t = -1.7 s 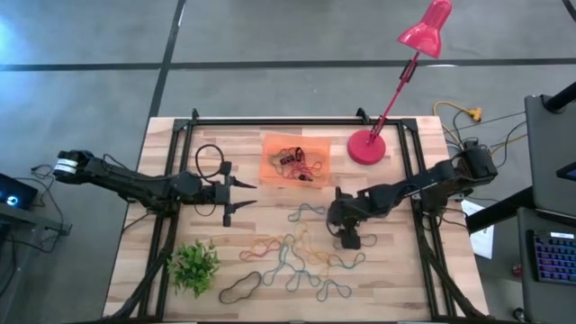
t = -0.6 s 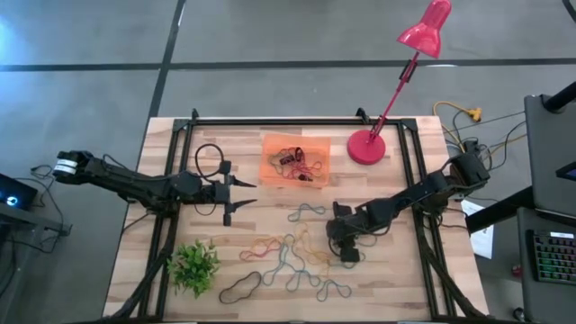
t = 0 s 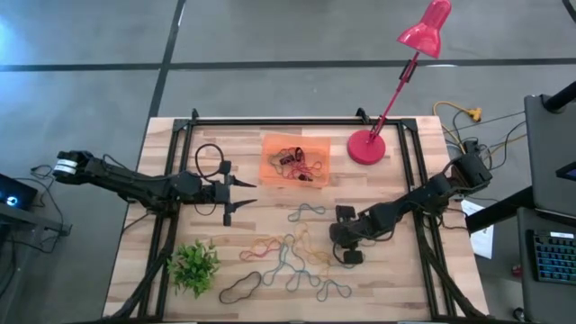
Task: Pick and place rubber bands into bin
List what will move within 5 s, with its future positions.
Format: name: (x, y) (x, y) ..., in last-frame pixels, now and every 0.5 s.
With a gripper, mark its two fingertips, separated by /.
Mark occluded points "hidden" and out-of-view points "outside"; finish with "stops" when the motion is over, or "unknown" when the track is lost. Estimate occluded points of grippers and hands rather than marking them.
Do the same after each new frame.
gray-green rubber band: (356, 241) (356, 241) hidden hidden (318, 207) (313, 191) (311, 168) stops
robot's left gripper: (257, 187)/(257, 198) (257, 187)/(257, 198) (257, 187)/(257, 198) (257, 187)/(257, 198) (257, 187)/(257, 198) (257, 187)/(257, 198) (257, 187)/(257, 198) (257, 187)/(257, 199) (257, 189)/(257, 201) (266, 215)/(262, 225) (276, 227)/(272, 237)
robot's right gripper: (340, 243)/(339, 240) (338, 242)/(338, 242) (330, 237)/(330, 237) (320, 220)/(320, 220) (313, 206)/(313, 206) (308, 174)/(308, 174) (308, 146)/(308, 146) (315, 147)/(315, 147) (310, 167)/(312, 160) (317, 214)/(316, 208) (323, 242)/(321, 237)

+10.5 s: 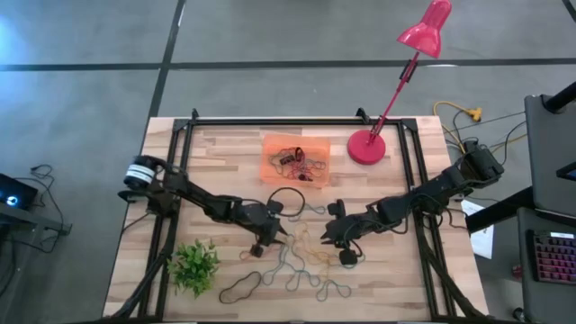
yellow rubber band: (298, 238) (298, 238) (298, 238) (298, 238) (298, 238) (298, 238) (298, 238) (298, 238) (298, 238) (298, 229) (298, 220)
robot's left gripper: (288, 236)/(285, 243) (291, 238)/(288, 244) (290, 238)/(290, 239) (292, 237)/(292, 237) (294, 232)/(294, 232) (293, 233)/(292, 235) (293, 233)/(291, 236) (293, 232)/(292, 236) (294, 234)/(294, 234) (296, 230)/(296, 230) (299, 215)/(299, 215)

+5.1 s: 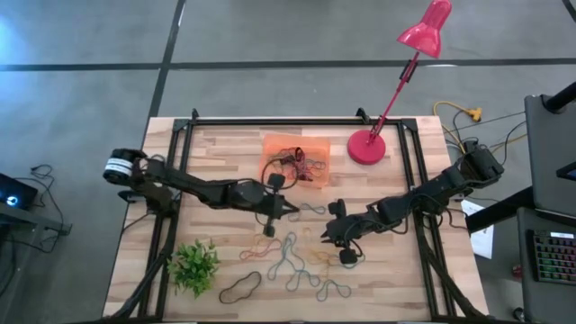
yellow rubber band: (298, 219) (295, 193) (293, 167) stops
robot's left gripper: (299, 209)/(299, 209) (293, 168)/(293, 168) (288, 154)/(288, 154) (289, 152)/(291, 161) (276, 175)/(276, 185) (267, 184)/(267, 195) stops
robot's right gripper: (322, 241)/(321, 238) (322, 241)/(321, 238) (322, 241)/(321, 238) (322, 241)/(322, 238) (330, 246)/(330, 243) (324, 224)/(324, 221) (333, 245)/(332, 238) (325, 255)/(324, 249) (321, 264)/(320, 260) (322, 262)/(321, 258) (323, 260)/(322, 259)

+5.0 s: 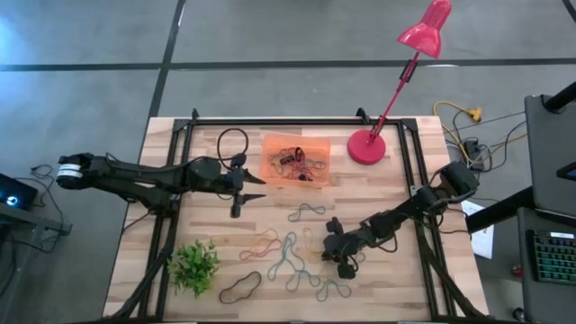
yellow rubber band: (319, 264) (319, 264) (319, 255) (310, 214) (301, 173) (288, 164) stops
robot's left gripper: (266, 184)/(266, 194) (266, 184)/(266, 194) (266, 184)/(266, 194) (266, 184)/(266, 194) (266, 184)/(266, 194) (266, 184)/(266, 194) (266, 184)/(265, 194) (263, 188)/(262, 198) (260, 204)/(257, 214) (259, 236)/(253, 244) (269, 240)/(264, 250)
robot's right gripper: (323, 260)/(322, 259) (321, 261)/(321, 260) (320, 252)/(320, 252) (317, 197)/(317, 197) (304, 169)/(304, 169) (293, 159)/(293, 159) (288, 165)/(288, 162) (293, 186)/(293, 178) (300, 216)/(298, 211) (313, 236)/(310, 231) (324, 234)/(323, 231)

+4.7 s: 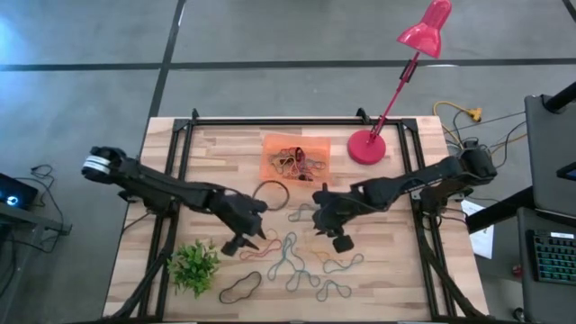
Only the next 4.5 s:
black rubber band: (240, 287) (240, 287) (240, 287) (240, 287) (240, 287) (242, 286) (246, 283) (251, 280) (269, 253) (290, 192)
robot's left gripper: (265, 241)/(259, 249) (270, 252)/(265, 262) (268, 264)/(264, 274) (264, 268)/(259, 277) (264, 268)/(259, 277) (265, 268)/(260, 276) (263, 271)/(260, 276) (264, 269)/(264, 269) (282, 245)/(282, 245) (293, 172)/(293, 172)
robot's right gripper: (316, 234)/(314, 230) (328, 234)/(327, 231) (334, 232)/(332, 229) (337, 229)/(336, 226) stops

